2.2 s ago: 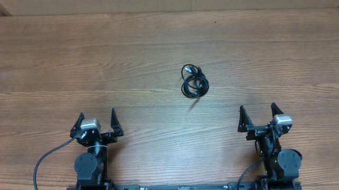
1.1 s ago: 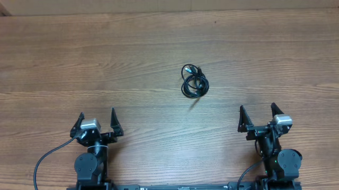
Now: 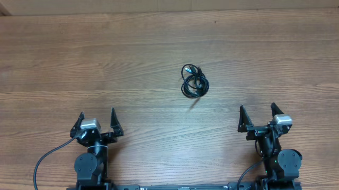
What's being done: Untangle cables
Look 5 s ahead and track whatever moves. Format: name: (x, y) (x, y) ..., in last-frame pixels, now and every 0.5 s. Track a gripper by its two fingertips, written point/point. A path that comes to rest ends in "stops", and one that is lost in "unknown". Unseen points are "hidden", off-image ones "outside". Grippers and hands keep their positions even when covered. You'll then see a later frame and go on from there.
robot's left gripper: (84, 114)/(112, 109) (84, 114)/(112, 109) (84, 114)/(112, 109) (84, 114)/(112, 109) (84, 114)/(112, 109) (84, 114)/(112, 109) (85, 112)/(113, 109) (81, 106)/(116, 111) (89, 85)/(122, 91) (115, 88)/(140, 84) (155, 86)/(155, 86)

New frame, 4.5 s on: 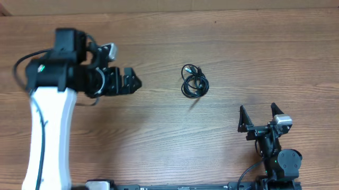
black cable bundle: (195, 82) (195, 82) (195, 82) (195, 82) (192, 85) (186, 88) (186, 88) (186, 87) (184, 87) (182, 87) (180, 88)
robot's left gripper: (115, 88)/(140, 84) (155, 86)/(155, 86) (169, 80)/(185, 78) (187, 84)/(187, 84) (169, 80)/(171, 81) (154, 59)/(168, 63) (170, 87)/(188, 91) (178, 94)/(179, 94) (171, 88)/(173, 88) (161, 89)/(175, 90) (170, 92)/(171, 92)

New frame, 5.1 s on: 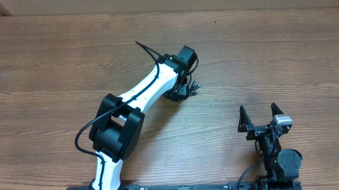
black cable bundle: (179, 88) (179, 87) (178, 87) (177, 86) (177, 85) (177, 84) (178, 83) (177, 83) (175, 81) (173, 81) (171, 80)
robot's left gripper: (170, 91)/(170, 91) (172, 83)/(174, 83) (176, 86)/(182, 87) (178, 86)/(188, 90) (187, 82)/(197, 86) (185, 91)/(193, 95) (183, 93)/(190, 97) (183, 91)/(188, 94) (181, 91)/(185, 93) (179, 91)/(184, 94) (177, 91)/(185, 95)

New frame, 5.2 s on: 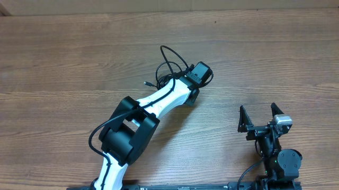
black cable bundle: (171, 80) (185, 76) (193, 73) (198, 71) (197, 72) (196, 73) (196, 74) (198, 72) (199, 74) (199, 75) (200, 77)
robot's left gripper: (178, 92)/(181, 94) (190, 86)/(190, 86) (195, 69)/(195, 69) (200, 72)/(200, 72) (196, 69)/(196, 69) (194, 75)/(194, 75) (194, 75)/(194, 75) (196, 70)/(196, 70) (197, 68)/(197, 68) (198, 69)/(198, 69) (204, 73)/(204, 73)
robot's right gripper: (243, 107)/(271, 104) (243, 107)/(271, 104) (243, 107)/(271, 104) (243, 107)/(271, 104) (243, 107)/(271, 104) (243, 107)/(271, 104) (243, 107)/(271, 104) (232, 112)/(257, 102) (239, 106)/(263, 96) (226, 91)/(232, 87) (203, 85)/(209, 83)

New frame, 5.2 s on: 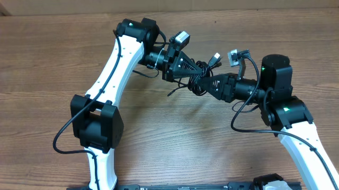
black cable bundle: (200, 78) (198, 77) (197, 76) (196, 74) (193, 72) (192, 70) (192, 72) (186, 73) (167, 73) (185, 71) (190, 71)
robot's left gripper: (202, 72)/(202, 72) (200, 70)/(200, 70) (198, 69)/(198, 69) (198, 69)/(198, 69) (195, 65)/(195, 65) (195, 64)/(195, 64) (200, 69)/(200, 69) (186, 71)/(187, 71) (173, 72)/(173, 72) (188, 68)/(188, 68) (195, 70)/(195, 70)
robot's right gripper: (199, 82)/(203, 81) (199, 76)/(202, 74) (201, 76)/(205, 75) (197, 76)/(201, 76) (193, 72)/(197, 73) (193, 70)/(195, 71) (198, 67)/(198, 67) (204, 73)/(204, 73) (209, 81)/(212, 82) (197, 74)/(202, 76) (194, 75)/(197, 78)

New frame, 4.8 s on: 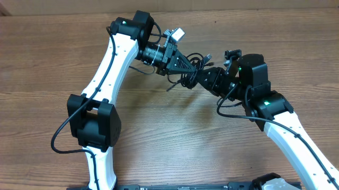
black cable bundle: (191, 72) (190, 71) (191, 71) (192, 72) (194, 73) (197, 80) (195, 85) (178, 83) (138, 77) (163, 83) (166, 85)
robot's left gripper: (194, 69)/(194, 69) (197, 71)/(197, 71) (196, 72)/(196, 72) (198, 70)/(198, 70) (201, 72)/(202, 72) (188, 80)/(188, 80) (172, 82)/(172, 82) (163, 78)/(163, 78) (139, 68)/(139, 68) (160, 72)/(160, 72) (154, 72)/(169, 71)
robot's right gripper: (195, 76)/(198, 78) (193, 73)/(198, 78) (191, 78)/(198, 84) (194, 75)/(199, 81) (198, 71)/(198, 71) (206, 80)/(206, 80) (210, 88)/(210, 88) (214, 90)/(214, 90) (223, 94)/(223, 94) stops

